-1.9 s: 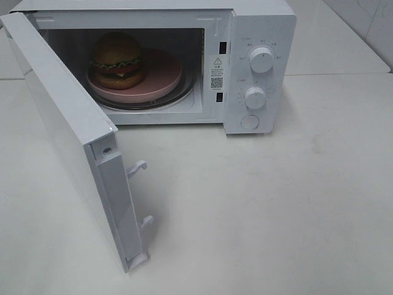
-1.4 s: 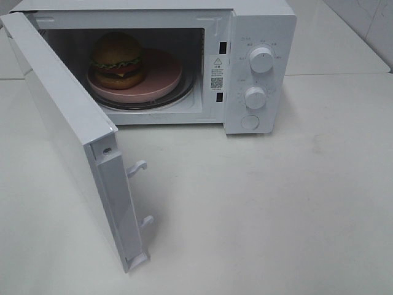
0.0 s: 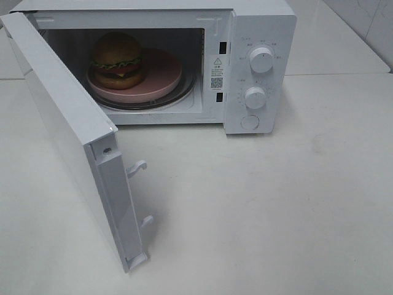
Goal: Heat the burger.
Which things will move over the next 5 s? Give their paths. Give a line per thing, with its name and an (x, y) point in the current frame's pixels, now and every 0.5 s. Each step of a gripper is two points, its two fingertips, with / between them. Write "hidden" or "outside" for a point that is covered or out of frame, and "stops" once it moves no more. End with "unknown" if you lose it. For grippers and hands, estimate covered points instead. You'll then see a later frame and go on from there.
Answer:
white microwave door: (70, 130) (70, 130) (70, 130) (70, 130) (70, 130) (70, 130) (70, 130) (91, 119) (111, 107) (124, 89) (127, 79)
left gripper: outside outside outside outside outside outside outside outside (104, 89)/(109, 92) (149, 62)/(154, 65) (176, 54)/(182, 56)

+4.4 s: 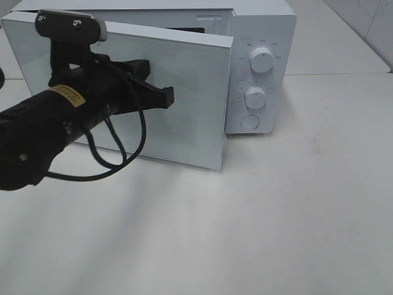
white microwave door: (123, 92) (127, 79) (128, 76) stops
left gripper: (143, 65)/(148, 67) (172, 54)/(177, 56) (193, 53)/(199, 55) (205, 44)/(211, 46) (241, 83)/(251, 87) (200, 113)/(211, 117) (85, 121)/(95, 125) outside outside outside outside

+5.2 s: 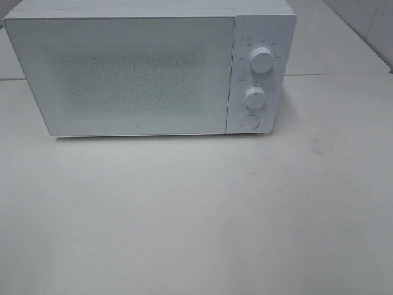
right gripper: outside outside outside outside outside (379, 73)/(392, 68) (365, 77)/(392, 73) (331, 87)/(382, 85) (309, 114)/(363, 113) (278, 118)/(328, 119) (247, 112)/(295, 113)

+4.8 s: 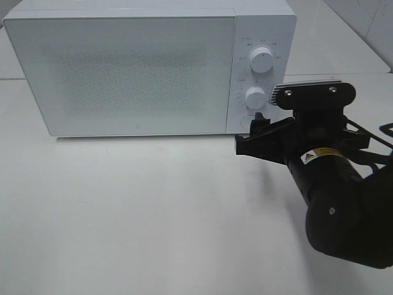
right gripper: (258, 117)/(306, 118) (231, 105)/(279, 105) (227, 97)/(272, 98) (233, 95)/(275, 96) (235, 95)/(274, 96) (237, 95)/(271, 96) (243, 95)/(266, 97) (244, 94)/(266, 99) (246, 92)/(264, 102) (249, 88)/(262, 106) (253, 88)/(258, 107)

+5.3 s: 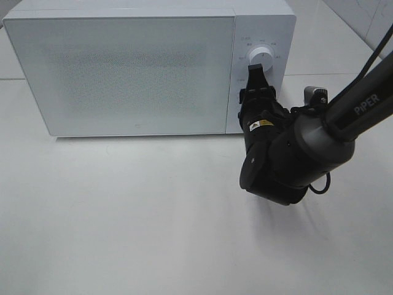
right gripper: (255, 87)/(255, 108) (258, 87)/(250, 108) (259, 87)/(250, 108) (255, 87)/(250, 110) (247, 95)/(248, 135) (245, 109)/(256, 152) (231, 131)/(248, 172) (223, 151)/(245, 190) (281, 142)/(307, 184) (343, 133)/(369, 178) (392, 133)/(392, 175)

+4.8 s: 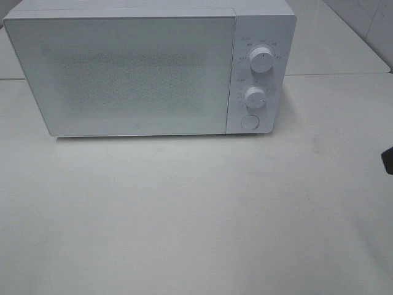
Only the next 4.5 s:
right gripper: (392, 133)/(392, 175) outside outside outside outside outside (379, 62)/(392, 57) (332, 51)/(378, 46) (298, 83)/(350, 78) (266, 126)/(318, 122)

